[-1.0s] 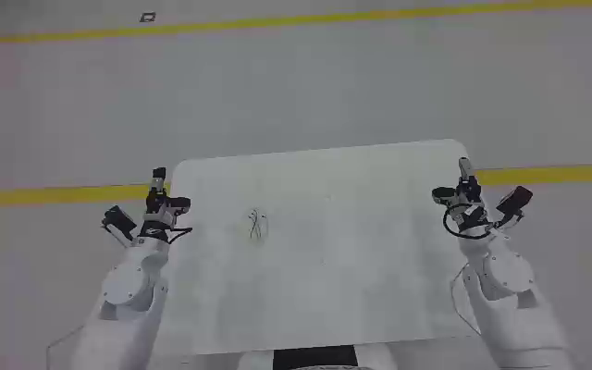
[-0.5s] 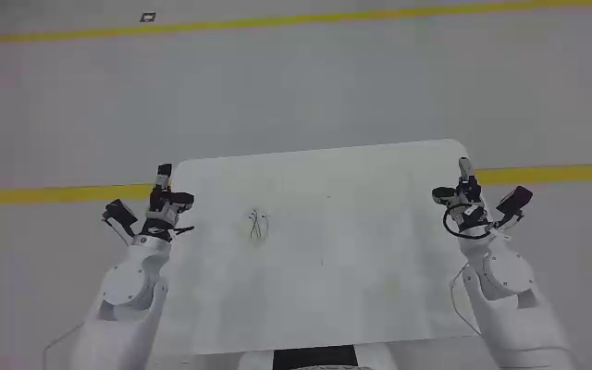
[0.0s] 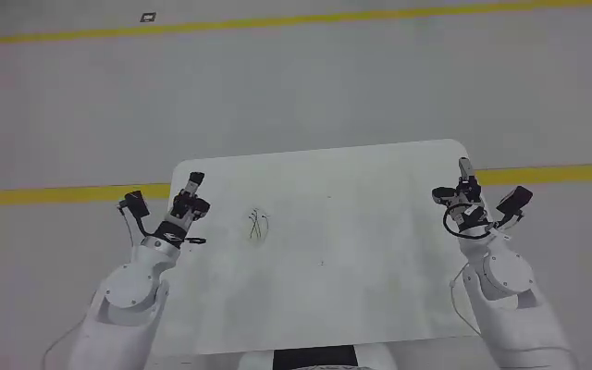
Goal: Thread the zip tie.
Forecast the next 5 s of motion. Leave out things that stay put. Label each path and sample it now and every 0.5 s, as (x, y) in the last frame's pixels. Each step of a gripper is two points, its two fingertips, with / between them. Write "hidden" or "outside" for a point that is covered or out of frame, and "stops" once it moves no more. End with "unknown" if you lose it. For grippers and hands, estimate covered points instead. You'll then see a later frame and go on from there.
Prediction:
robot's left gripper: (199, 202)/(198, 174) (206, 214)/(224, 189) (216, 217)/(253, 201) (218, 215)/(258, 205) (219, 214)/(265, 222) (234, 208)/(279, 224) (238, 214)/(282, 228) (234, 216)/(279, 228) stops

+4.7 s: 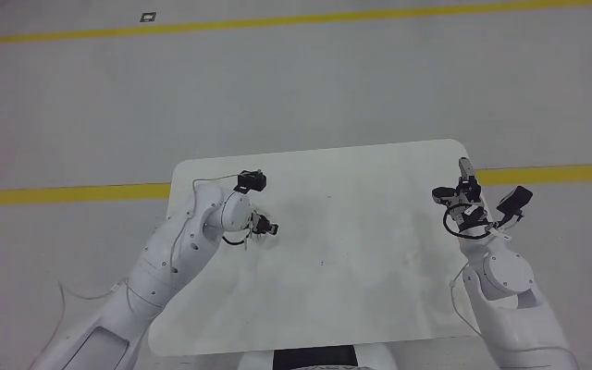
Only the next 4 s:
robot's left gripper: (231, 217)/(277, 230) (228, 217)/(274, 230) (241, 224)/(259, 228) (247, 221)/(258, 223) (248, 226)/(262, 229) (243, 225)/(258, 228) (244, 225)/(258, 228) (251, 226)/(253, 227) (247, 225)/(253, 226)

